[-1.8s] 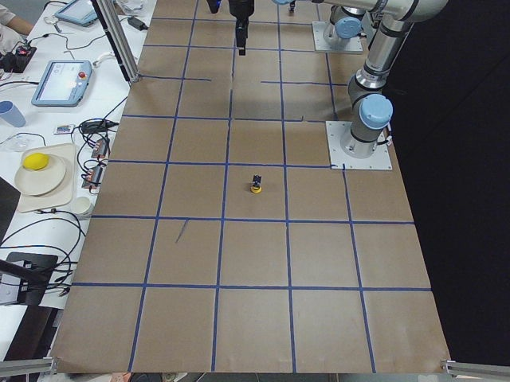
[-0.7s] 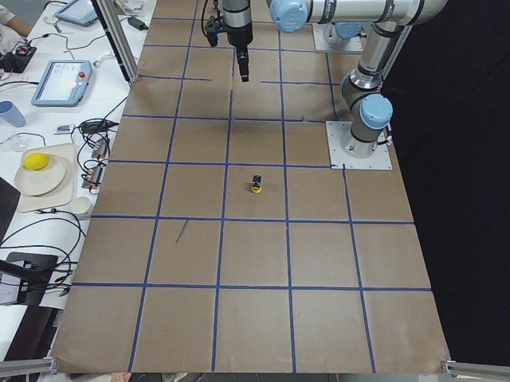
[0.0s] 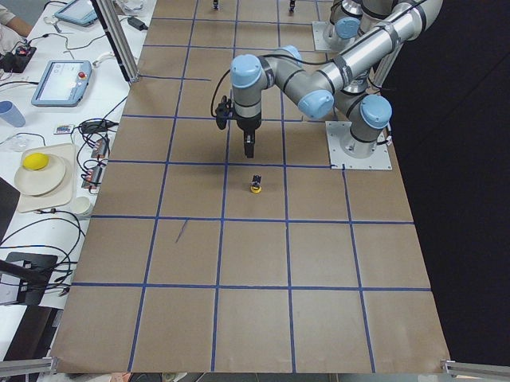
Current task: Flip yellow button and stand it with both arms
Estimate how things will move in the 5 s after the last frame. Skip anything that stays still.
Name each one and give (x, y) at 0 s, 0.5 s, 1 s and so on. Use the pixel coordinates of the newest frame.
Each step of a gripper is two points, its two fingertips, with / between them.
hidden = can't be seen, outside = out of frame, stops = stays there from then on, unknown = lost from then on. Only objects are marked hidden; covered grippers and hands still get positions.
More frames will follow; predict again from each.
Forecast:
robot's left gripper: (251, 156)/(252, 136) (257, 189)/(260, 169) (259, 192)/(264, 173) (258, 192)/(262, 175) (257, 191)/(261, 176) (255, 190)/(259, 175) (255, 186)/(257, 178) (251, 171)/(253, 163) (233, 117)/(234, 108) (227, 58)/(226, 48) (231, 19)/(229, 7)

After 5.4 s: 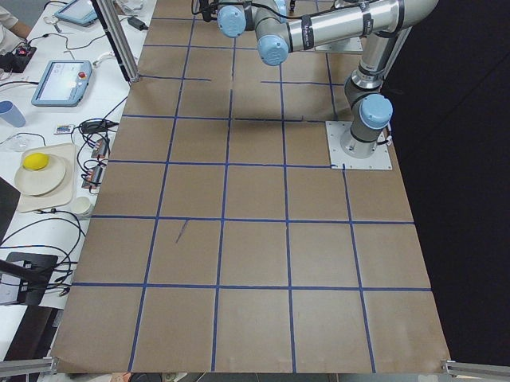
robot's left gripper: outside outside outside outside outside outside outside outside outside (224, 12)/outside (217, 39)/(211, 14)

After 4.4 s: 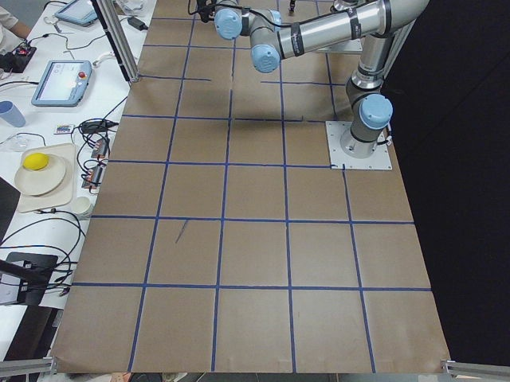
robot's left gripper: (225, 8)/outside (218, 35)/(213, 10) (215, 59)/(209, 37) (221, 73)/(218, 55) (227, 71)/(226, 55) stops
robot's right gripper: outside outside outside outside outside outside (256, 1)/(250, 1) (257, 3)/(251, 3) (261, 2)/(247, 2) outside outside

